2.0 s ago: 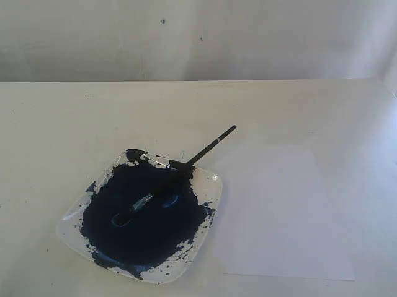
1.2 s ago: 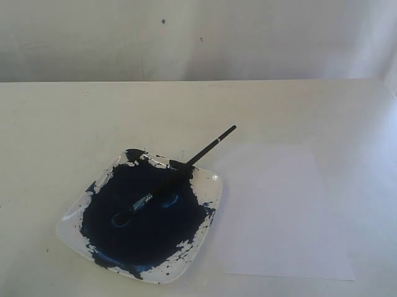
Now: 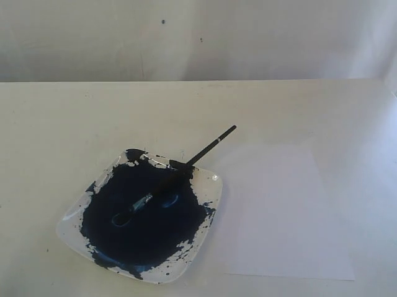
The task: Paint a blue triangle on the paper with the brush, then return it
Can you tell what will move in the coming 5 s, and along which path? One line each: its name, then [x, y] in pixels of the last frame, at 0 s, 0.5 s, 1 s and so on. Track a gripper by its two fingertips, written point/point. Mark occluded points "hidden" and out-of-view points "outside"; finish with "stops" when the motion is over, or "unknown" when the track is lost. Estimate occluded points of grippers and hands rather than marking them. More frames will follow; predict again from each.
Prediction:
robot's right gripper: outside outside outside [300, 142]/[300, 142] [254, 132]/[254, 132] [227, 115]/[235, 127] [206, 129]/[218, 147] [199, 140]/[212, 157] [197, 140]/[210, 157] [196, 143]/[209, 160] [192, 144]/[203, 159]

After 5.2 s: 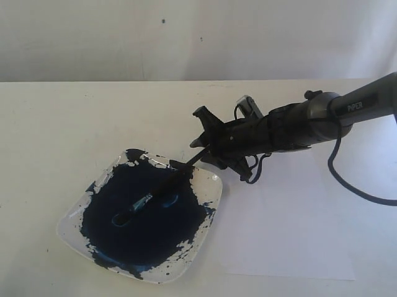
black paintbrush: [176, 174] [176, 174] [174, 170] [172, 166] [169, 151] [151, 110] [139, 104] [130, 107] [125, 102] [124, 97] [141, 93]
robot's right gripper: [192, 144]/[203, 158] [193, 145]/[202, 157] [197, 148]/[200, 154] [196, 149]/[200, 154] [189, 119]/[193, 123] [143, 72]/[148, 73] [117, 85]/[122, 80] [116, 96]/[119, 91] [104, 83]/[108, 77] [105, 87]/[108, 82] [115, 62]/[119, 58]

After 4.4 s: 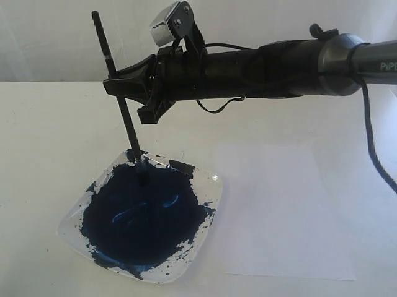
black paintbrush: [120, 98] [137, 94] [154, 90] [167, 88] [167, 88] [168, 88] [169, 88] [169, 88] [170, 84] [174, 72] [173, 58]
robot's left gripper: outside outside outside outside outside outside outside [64, 148]/[66, 148] stops
robot's right gripper: [106, 87]/[109, 82] [108, 66]/[112, 62] [152, 63]/[155, 59] [155, 57]/[159, 55] [155, 57]/[159, 56] [157, 57]/[160, 56] [157, 57]/[160, 56] [157, 57]/[161, 56] [157, 58]/[161, 56] [156, 50]/[161, 49] [167, 46]/[175, 46]

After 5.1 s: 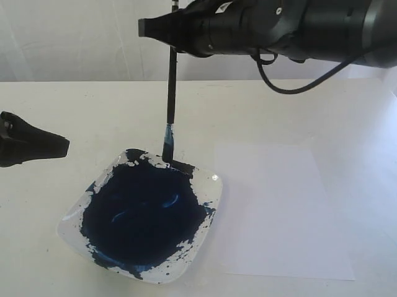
black paintbrush: [173, 56] [192, 52] [254, 50] [329, 53] [327, 58] [327, 58] [328, 58] [328, 58] [328, 58] [328, 58] [325, 53]
robot's left gripper: [64, 148]/[66, 148] [64, 148]/[66, 148] [64, 148]/[66, 148] [54, 125]/[56, 124] [201, 191]/[203, 191] [239, 237]/[241, 239] [240, 242]/[242, 244] [236, 249]/[238, 251] stops
robot's right gripper: [166, 35]/[174, 35] [141, 37]/[147, 38] outside outside [336, 7]/[341, 8] [337, 7]/[342, 9] [337, 8]/[342, 9] [337, 8]/[342, 9] [337, 7]/[342, 8] [337, 7]/[342, 8] [339, 2]/[343, 4]

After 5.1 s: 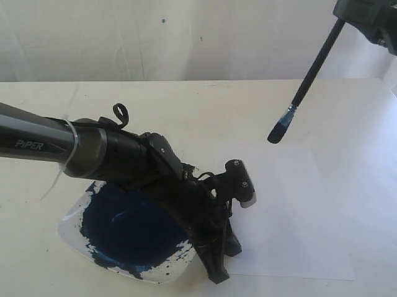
black paintbrush: [324, 52] [283, 75] [271, 87] [264, 90] [264, 93] [257, 95] [275, 91] [294, 87] [296, 86] [273, 92] [265, 92]
robot's right gripper: [336, 5]/[341, 7] [276, 56]/[280, 55] [266, 69]/[270, 67] [256, 71]/[260, 68] [257, 74]/[262, 72] [249, 77]/[254, 74] [273, 77]/[278, 74] [302, 72]/[307, 70] [306, 41]/[311, 39] [265, 63]/[272, 62] [262, 71]/[269, 70]

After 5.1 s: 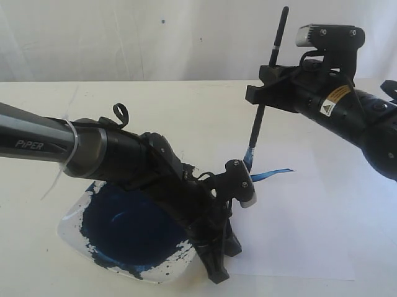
black paintbrush: [265, 92] [267, 103] [276, 110] [284, 117] [292, 124] [299, 127] [307, 103] [318, 85] [319, 84] [318, 90] [321, 96]
robot's right gripper: [262, 71]/[269, 70] [262, 82]/[268, 81] [270, 89]/[277, 89] [279, 95]/[286, 94] [284, 100]/[291, 99] [291, 100]/[298, 99] [293, 84]/[301, 83] [334, 50]/[342, 50] [317, 63]/[324, 63] [318, 65]/[325, 65] [316, 71]/[323, 71]

